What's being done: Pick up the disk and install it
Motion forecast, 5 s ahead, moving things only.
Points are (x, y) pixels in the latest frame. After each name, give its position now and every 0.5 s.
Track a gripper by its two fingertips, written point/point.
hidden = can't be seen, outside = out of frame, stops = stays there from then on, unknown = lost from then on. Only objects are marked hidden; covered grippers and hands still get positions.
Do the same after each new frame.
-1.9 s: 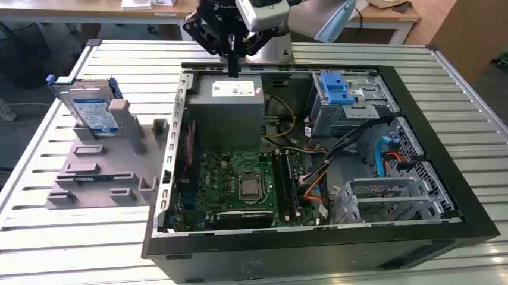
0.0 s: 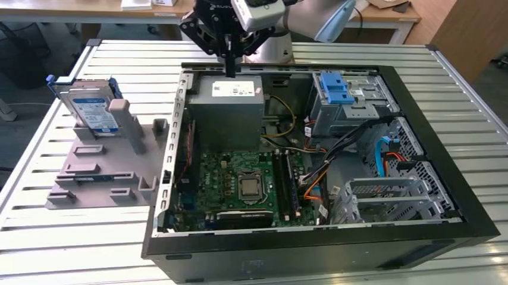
gripper: (232, 76)/(231, 76) (229, 76)/(229, 76) (228, 76)/(227, 76) (226, 76)/(226, 76) (226, 76)/(225, 76) (225, 76)/(224, 76) (223, 76)/(223, 76) (223, 76)/(223, 76) (223, 76)/(222, 76) (219, 76)/(219, 76) (217, 76)/(217, 76)

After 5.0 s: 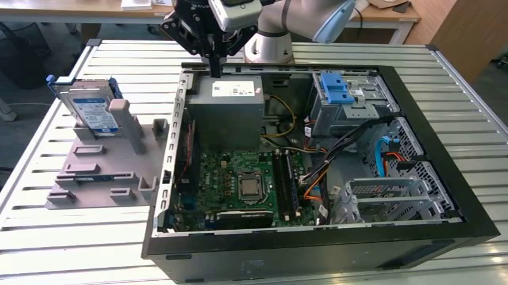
gripper: (217, 76)/(217, 76) (214, 76)/(213, 76) (210, 76)/(210, 76) (206, 76)/(205, 76) (205, 76)/(205, 76) (202, 76)/(201, 76) (196, 76)/(196, 76) (191, 75)/(191, 75) (187, 74)/(187, 74) (185, 71)/(185, 71) (182, 70)/(182, 70)

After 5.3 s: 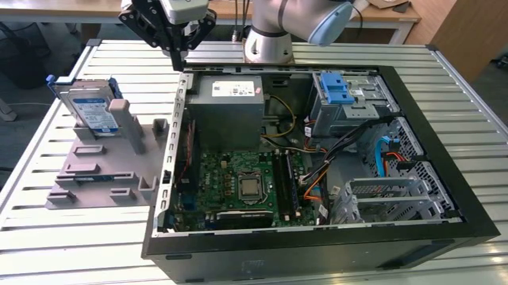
gripper: (181, 70)/(181, 70) (181, 70)/(180, 70) (180, 70)/(179, 70) (177, 69)/(177, 69) (174, 68)/(174, 68) (171, 68)/(171, 68) (169, 68)/(169, 68) (166, 67)/(166, 67) (164, 67)/(163, 67) stops

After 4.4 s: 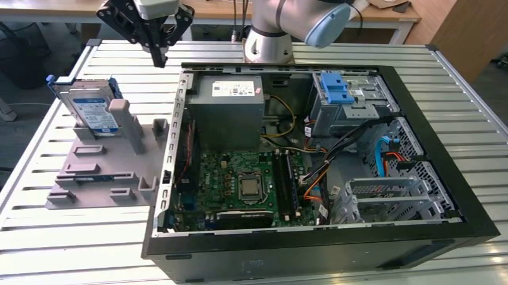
gripper: (162, 67)/(162, 67) (162, 67)/(161, 67) (161, 67)/(160, 67) (159, 66)/(159, 66) (157, 66)/(157, 66) (156, 65)/(155, 65) (154, 65)/(153, 65) (152, 65)/(151, 65) (149, 64)/(148, 64) (144, 64)/(143, 64) (140, 63)/(139, 63)

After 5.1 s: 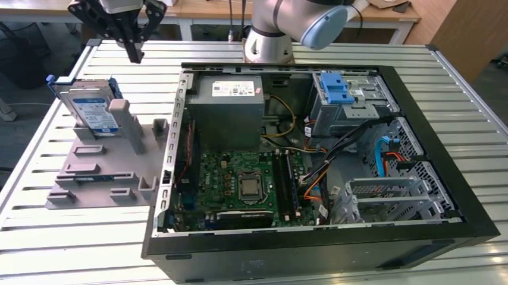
gripper: (139, 63)/(138, 63) (135, 62)/(135, 62) (131, 62)/(131, 62) (128, 61)/(128, 61) (125, 61)/(124, 61) (121, 61)/(121, 61) (118, 61)/(118, 61) (114, 60)/(114, 60) (108, 60)/(108, 60) (100, 60)/(99, 60) (91, 61)/(91, 61)

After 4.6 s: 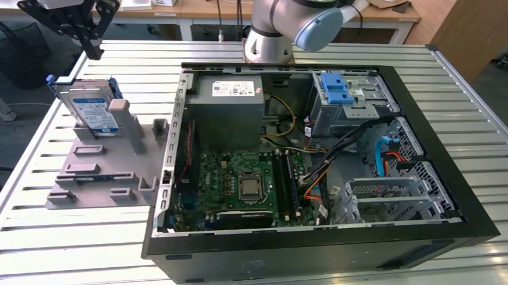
gripper: (98, 60)/(98, 60) (90, 61)/(89, 61) (86, 62)/(85, 62) (80, 63)/(79, 63) (72, 64)/(71, 64) (64, 66)/(64, 66) (58, 66)/(58, 66) stops

